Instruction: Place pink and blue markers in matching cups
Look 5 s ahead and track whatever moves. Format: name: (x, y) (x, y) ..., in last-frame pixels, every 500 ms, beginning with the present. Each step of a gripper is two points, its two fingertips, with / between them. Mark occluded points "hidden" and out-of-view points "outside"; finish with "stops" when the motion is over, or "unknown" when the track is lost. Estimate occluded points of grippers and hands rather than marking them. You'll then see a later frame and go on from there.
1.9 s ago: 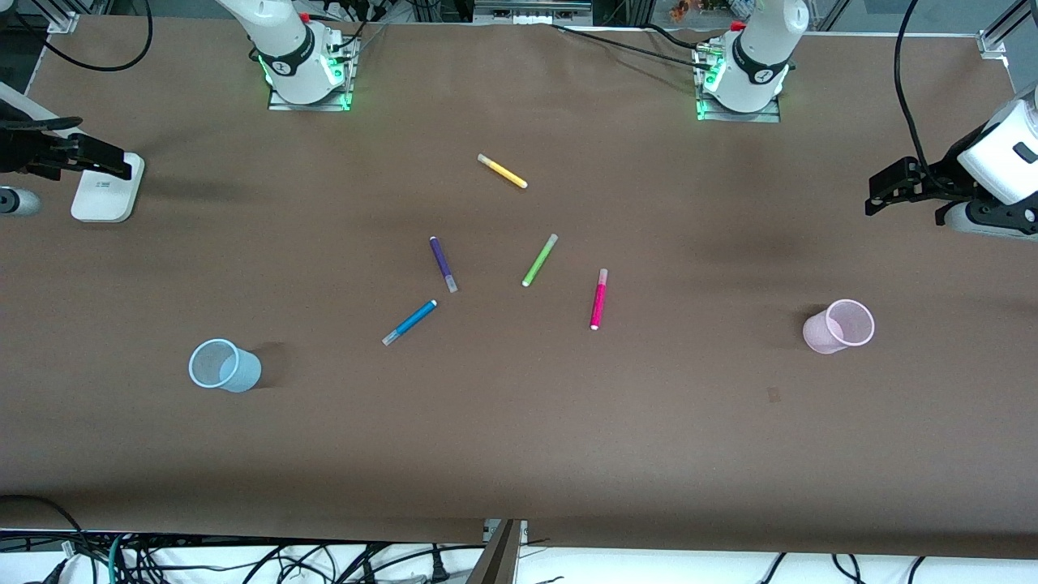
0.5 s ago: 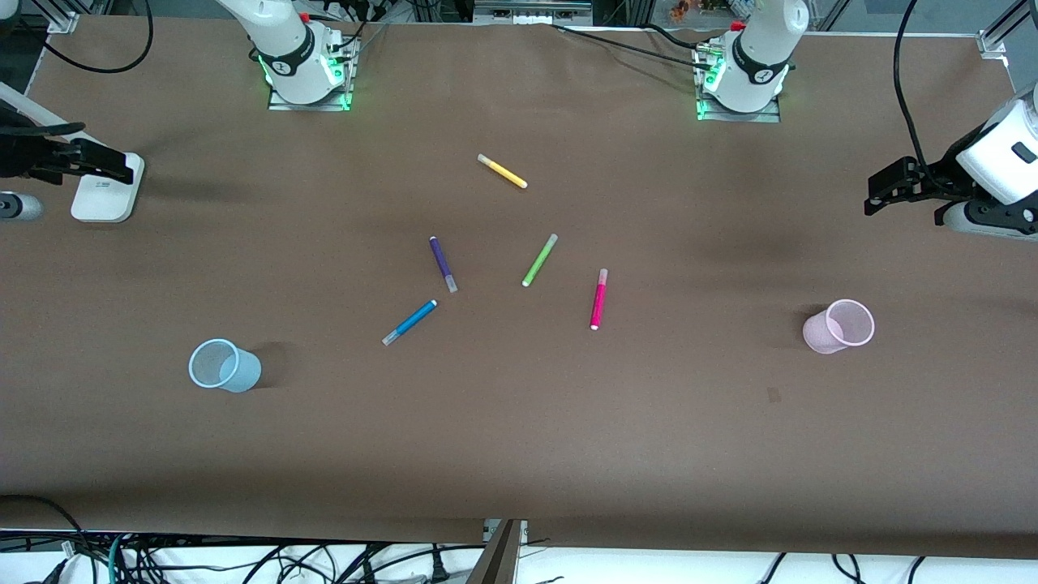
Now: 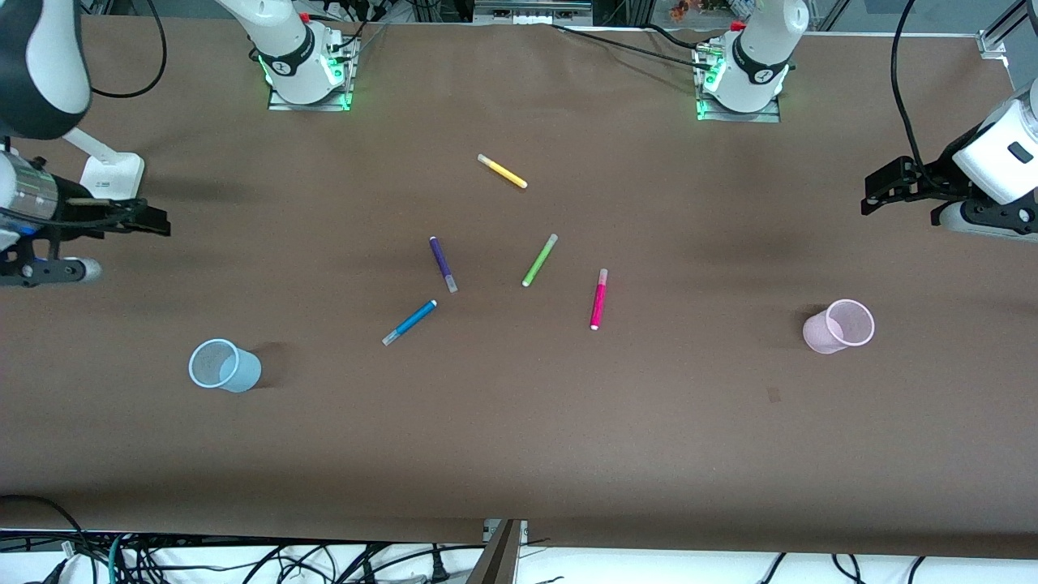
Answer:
blue marker: (409, 323) (409, 323) (409, 323) (409, 323) (409, 323) (409, 323) (404, 325) (370, 337) hidden (261, 375) (246, 381)
pink marker: (599, 298) (599, 298) (599, 298) (599, 298) (599, 298) (599, 298) (603, 299) (626, 300) hidden hidden hidden
robot's left gripper: (865, 208)/(929, 218) (814, 220)/(873, 232) (667, 278)/(717, 289) (593, 281)/(636, 288) (586, 290)/(627, 295) (585, 283)/(620, 287) (601, 284)/(611, 285) (634, 276)/(642, 277) (759, 251)/(767, 254) (890, 263)/(898, 269) (906, 282)/(914, 289)
robot's right gripper: (103, 232)/(164, 230) (188, 279)/(242, 289) (287, 318)/(330, 339) (358, 323)/(392, 350) (379, 322)/(410, 349) (389, 325)/(410, 344) (396, 335)/(402, 339) (339, 355)/(346, 358) (290, 374)/(299, 373) (268, 386)/(276, 381) (245, 391)/(252, 384)

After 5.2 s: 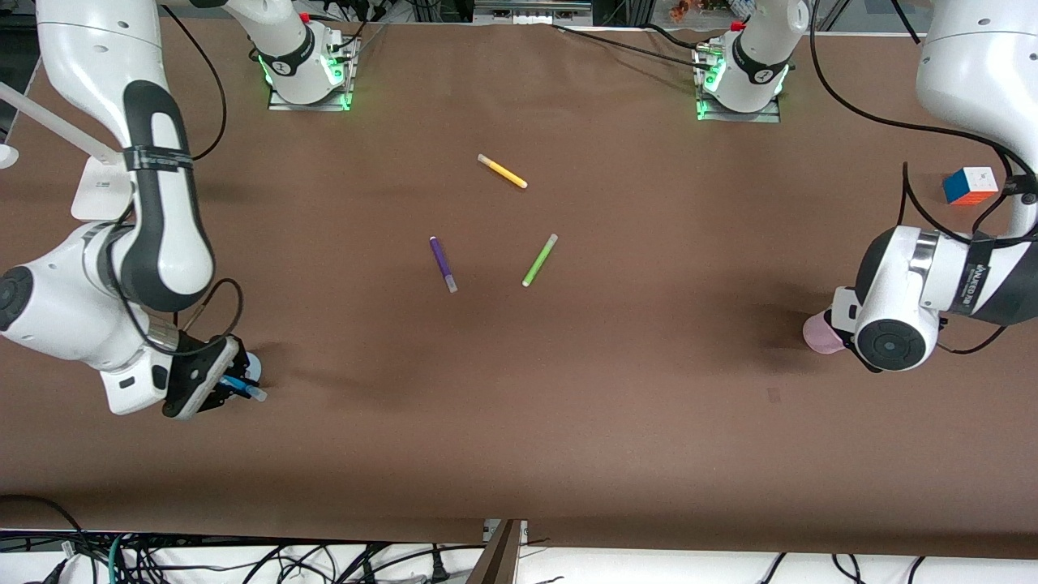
blue marker: (237, 384) (217, 368) (217, 367) (216, 366) (216, 365) (221, 367) stops
robot's left gripper: (905, 285)/(912, 292) (894, 291)/(901, 298) (878, 286)/(904, 316) (856, 291)/(906, 325) (807, 268)/(868, 285) (819, 220)/(884, 233) (822, 214)/(885, 222) (834, 214)/(896, 222) (844, 214)/(907, 224) stops
robot's right gripper: (247, 394)/(252, 386) (235, 376)/(239, 368) (233, 363)/(236, 354) (236, 369)/(240, 360) (233, 371)/(236, 362) (222, 373)/(227, 361) (198, 393)/(218, 347) (178, 396)/(205, 350) (164, 367)/(206, 336) (160, 298)/(213, 289) (138, 213)/(195, 209)

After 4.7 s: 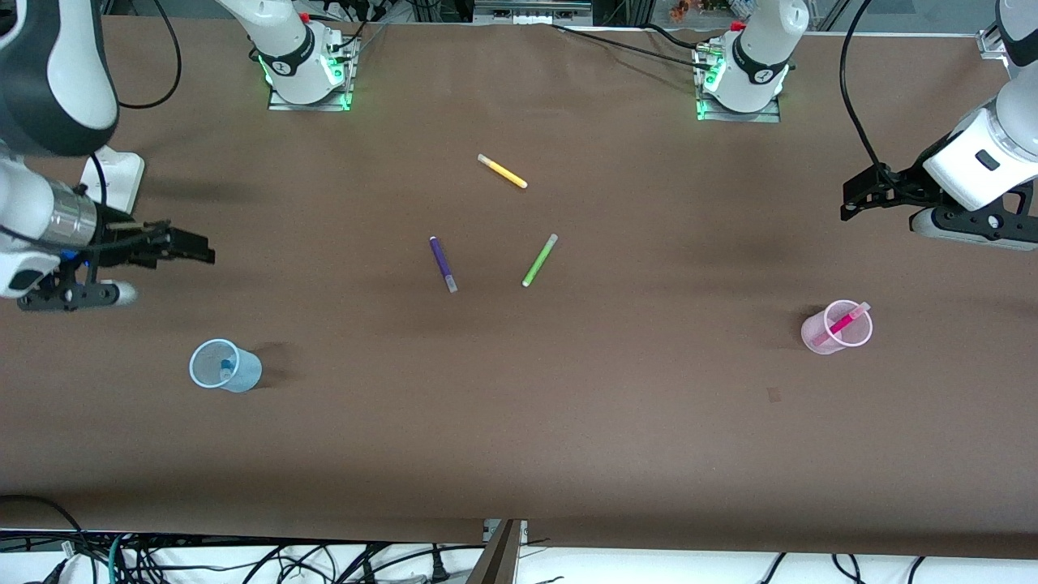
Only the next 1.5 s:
robot's right gripper: (156, 261)/(210, 256) (103, 194)/(161, 193) (60, 176)/(124, 179) (74, 177)/(139, 179)

